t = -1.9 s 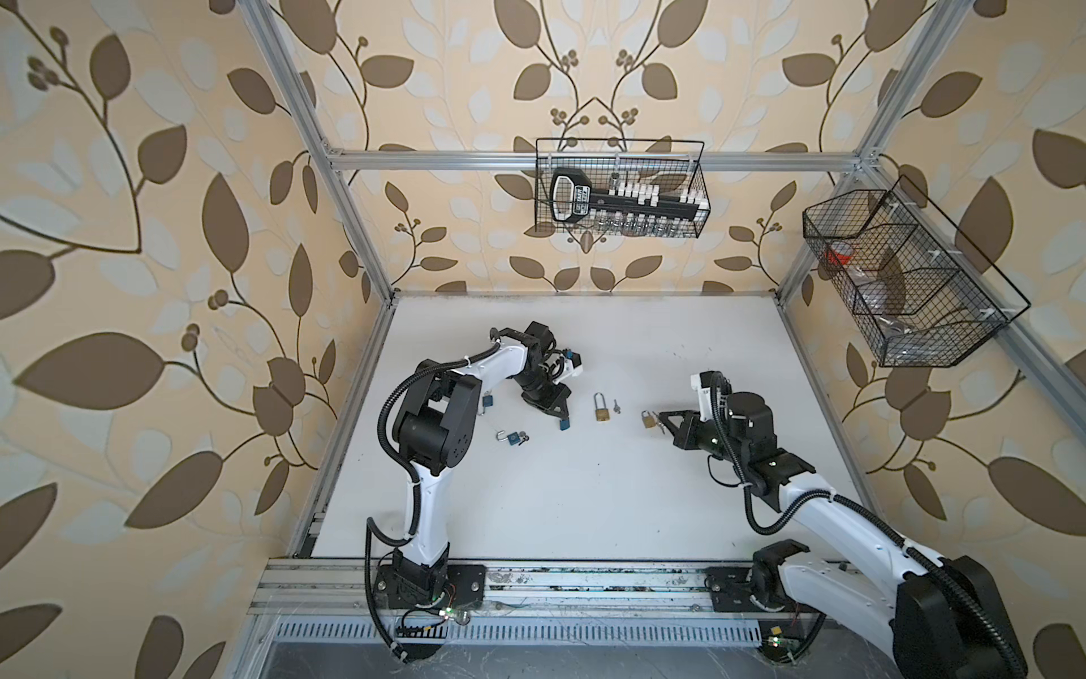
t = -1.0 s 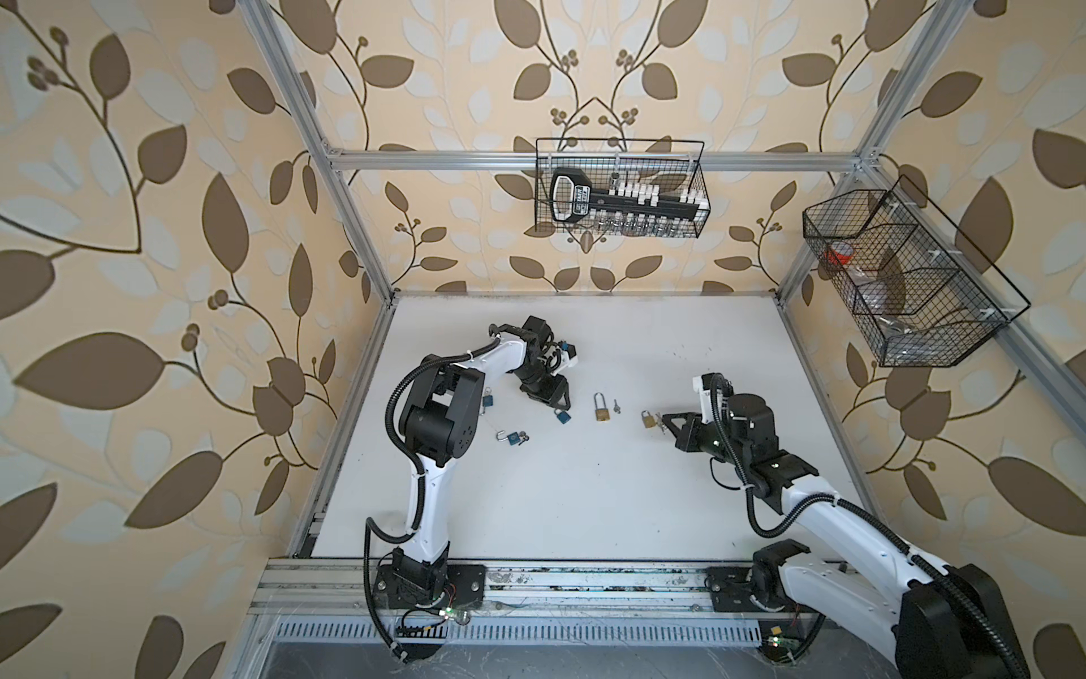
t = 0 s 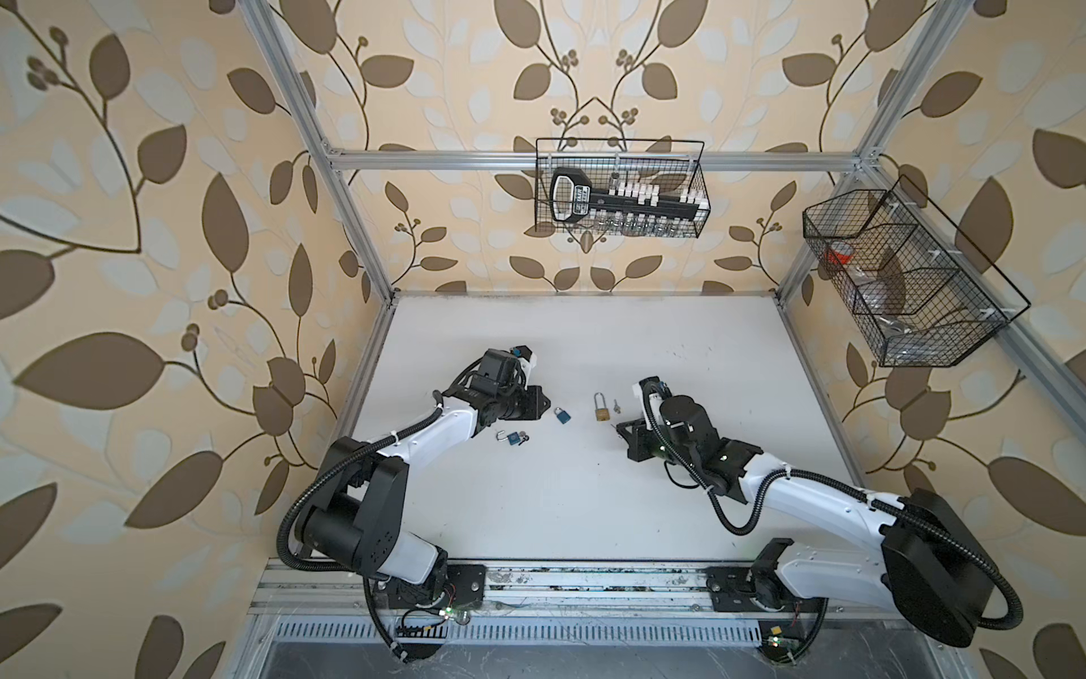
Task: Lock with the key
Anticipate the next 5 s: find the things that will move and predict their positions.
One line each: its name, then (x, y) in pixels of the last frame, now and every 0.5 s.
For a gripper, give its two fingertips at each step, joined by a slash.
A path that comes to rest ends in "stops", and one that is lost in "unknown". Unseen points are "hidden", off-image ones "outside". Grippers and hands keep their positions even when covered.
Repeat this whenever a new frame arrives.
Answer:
robot's left gripper: (545, 404)/(549, 404) (552, 415)/(553, 415) (552, 415)/(552, 415) (555, 410)/(556, 410) (555, 408)/(556, 407) (524, 409)/(537, 409) (503, 426)/(520, 425) (499, 430)/(518, 428) (495, 433)/(518, 430) (486, 429)/(512, 422) (468, 433)/(485, 415)
robot's right gripper: (619, 428)/(620, 428) (635, 407)/(636, 407) (641, 411)/(642, 411) (644, 412)/(646, 412) (637, 420)/(638, 420) (591, 453)/(592, 452) (574, 431)/(575, 431) (577, 419)/(579, 419) (575, 413)/(578, 412) (556, 401)/(582, 392) (531, 417)/(552, 389)

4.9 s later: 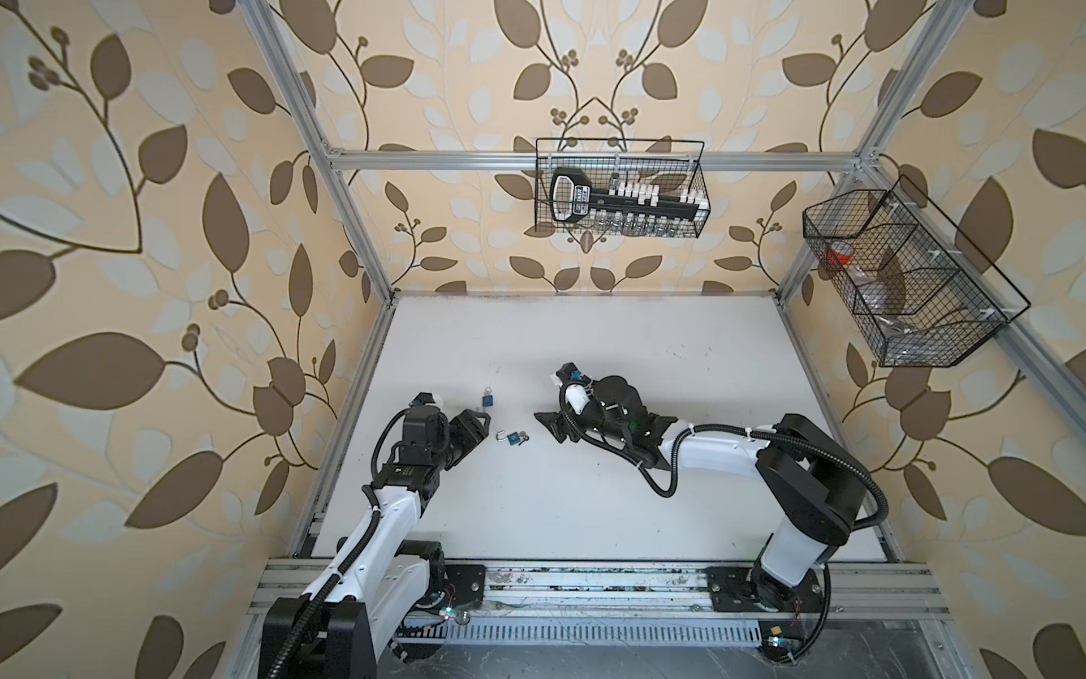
blue padlock with silver shackle: (511, 438) (511, 438) (511, 438) (511, 438) (511, 438) (527, 424) (567, 388) (601, 373) (604, 393) stops
robot's left gripper: (470, 434)/(488, 417) (460, 430)/(472, 410) (460, 431)/(472, 411) (457, 421)/(471, 402) (458, 424)/(472, 405) (451, 398)/(467, 380) (486, 368)/(504, 359) (551, 339)/(571, 352) (601, 355)/(607, 379) (603, 369)/(606, 389) (605, 375)/(607, 389)
robot's right gripper: (537, 414)/(560, 389) (522, 447)/(520, 415) (515, 443)/(511, 423) (514, 446)/(510, 430) (514, 444)/(512, 434) (520, 445)/(518, 436) (549, 391)/(554, 381) (608, 373)/(613, 363) (604, 408)/(604, 398) (607, 403)/(607, 393) (610, 396)/(611, 386)

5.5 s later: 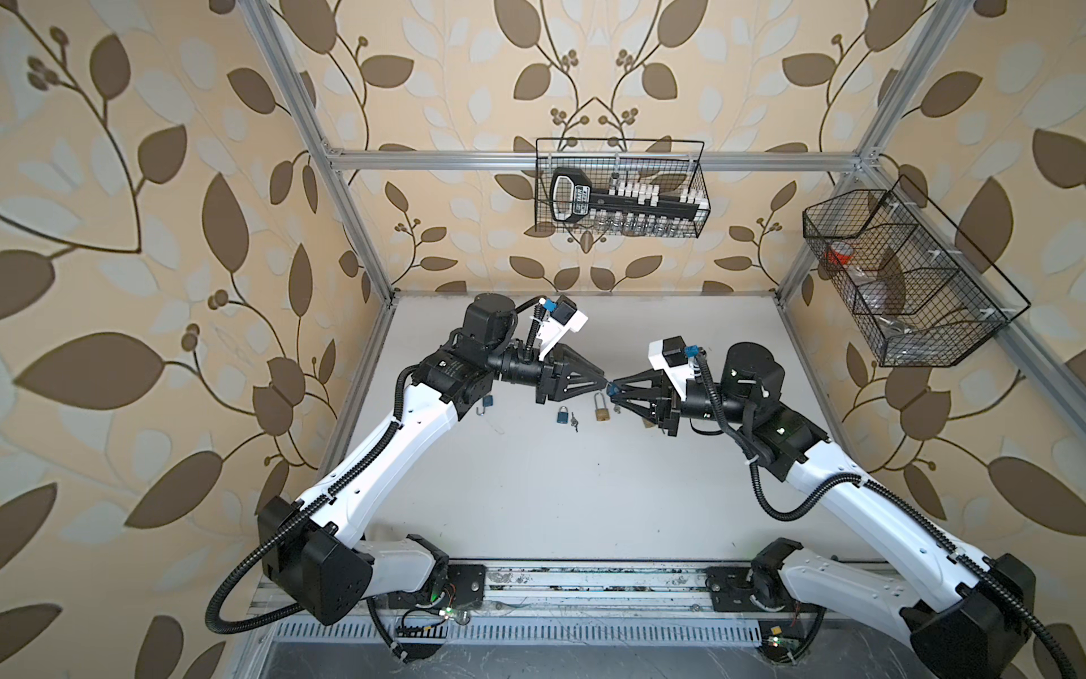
blue padlock with silver shackle: (611, 389) (613, 390) (613, 390) (614, 390) (615, 390) (616, 390) (602, 373) (603, 353) stops
robot's left gripper: (604, 376)/(606, 384) (604, 379)/(605, 383) (604, 379)/(605, 382) (605, 380)/(605, 382) (605, 379)/(606, 382) (605, 381)/(605, 382) (594, 368)/(595, 368) (591, 343)/(591, 344) stops
robot's right gripper: (612, 396)/(614, 385) (614, 397)/(616, 386) (614, 398)/(616, 387) (615, 400)/(616, 389) (616, 400)/(617, 390) (616, 400)/(617, 389) (621, 392)/(633, 359) (631, 373)/(634, 346) (615, 371)/(614, 343) (614, 360)/(614, 352) (611, 361)/(610, 353)

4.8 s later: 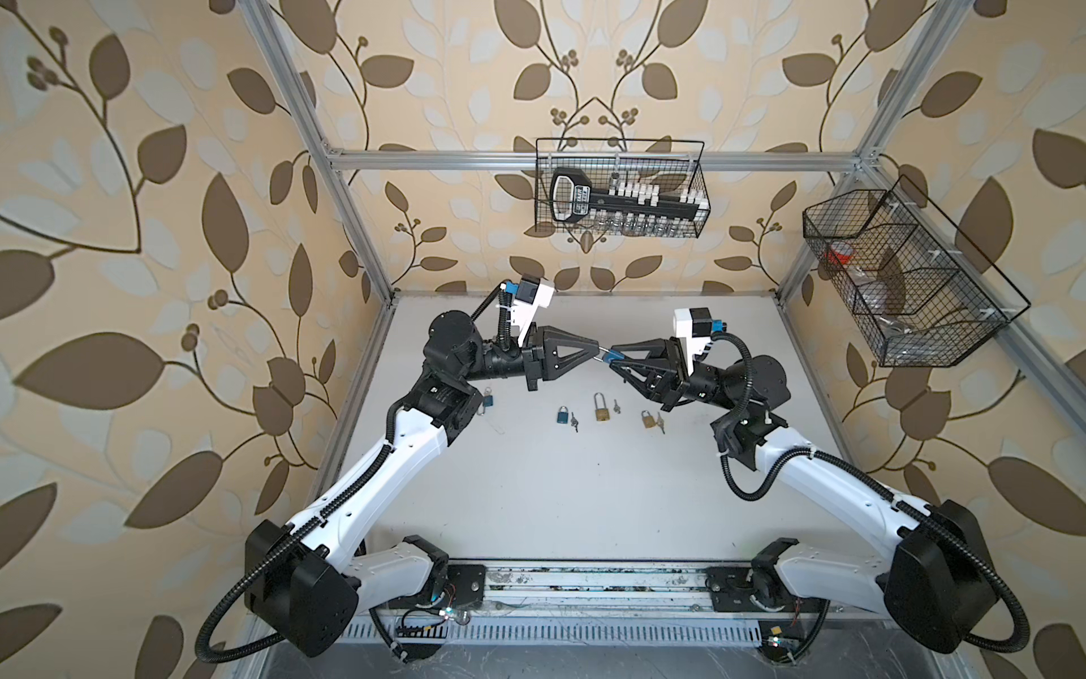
robot's left gripper: (598, 347)/(598, 347) (597, 348)/(597, 349) (596, 352)/(596, 353) (593, 354)/(595, 359) (591, 353)/(594, 366) (589, 356)/(592, 373) (591, 361)/(593, 373) (592, 365)/(593, 369) (592, 368)/(592, 369) (597, 371)/(597, 372) (602, 371)/(602, 372)
robot's right gripper: (612, 362)/(611, 350) (610, 360)/(610, 355) (610, 365)/(610, 361) stops

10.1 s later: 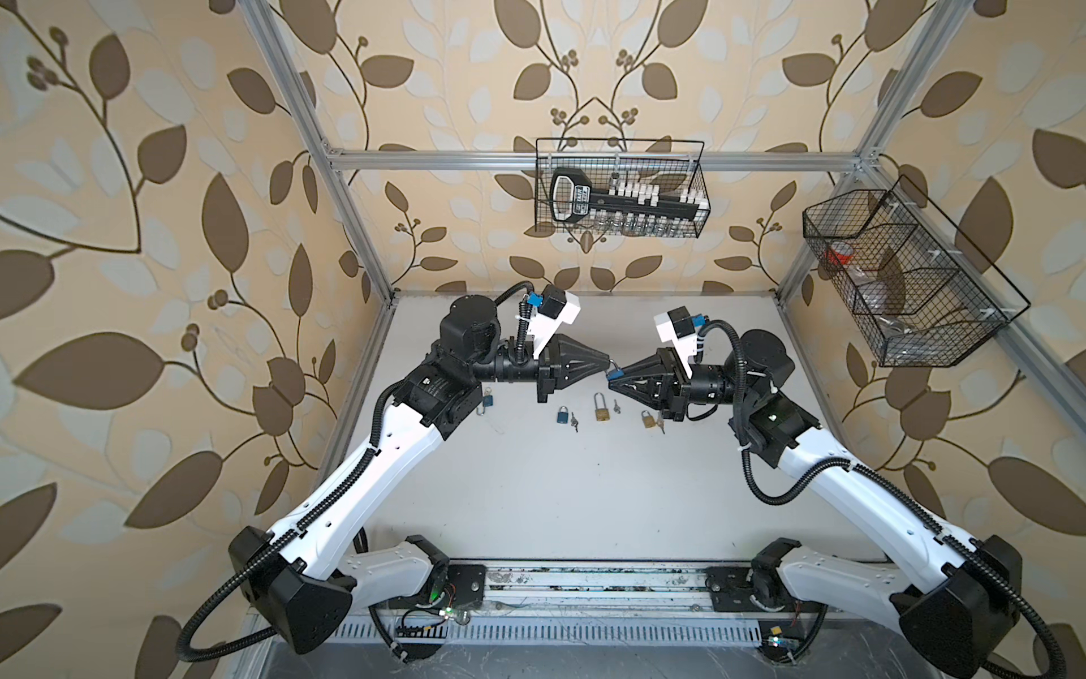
robot's right gripper: (609, 382)/(608, 378) (621, 380)/(620, 377) (628, 376)/(627, 372) (631, 371)/(630, 367) (624, 377)/(624, 374) stops

